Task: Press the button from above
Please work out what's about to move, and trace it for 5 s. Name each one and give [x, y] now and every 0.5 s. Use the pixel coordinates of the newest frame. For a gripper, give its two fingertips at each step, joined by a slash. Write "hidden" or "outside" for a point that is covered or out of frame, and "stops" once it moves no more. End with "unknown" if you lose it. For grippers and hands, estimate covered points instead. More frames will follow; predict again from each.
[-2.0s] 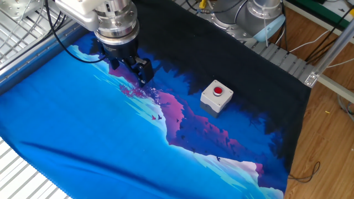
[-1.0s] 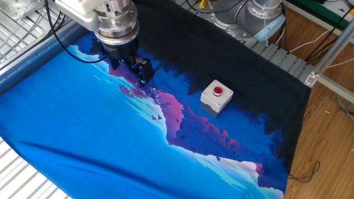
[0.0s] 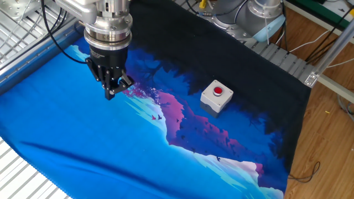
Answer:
gripper: [110, 96]/[110, 95] [116, 95]/[116, 95] [136, 93]/[136, 93] [164, 91]/[164, 91] [173, 83]/[173, 83] [173, 84]/[173, 84] [166, 85]/[166, 84] [158, 93]/[157, 93] [155, 98]/[155, 98] [169, 94]/[169, 94] [205, 91]/[205, 91]

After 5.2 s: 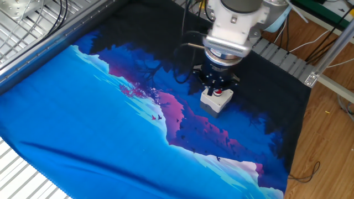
gripper: [213, 90]/[213, 90] [217, 92]/[216, 91] [222, 84]/[222, 84] [219, 85]/[218, 85] [220, 84]/[220, 84] [219, 85]/[219, 85] [220, 85]/[219, 84] [222, 86]/[222, 86] stops

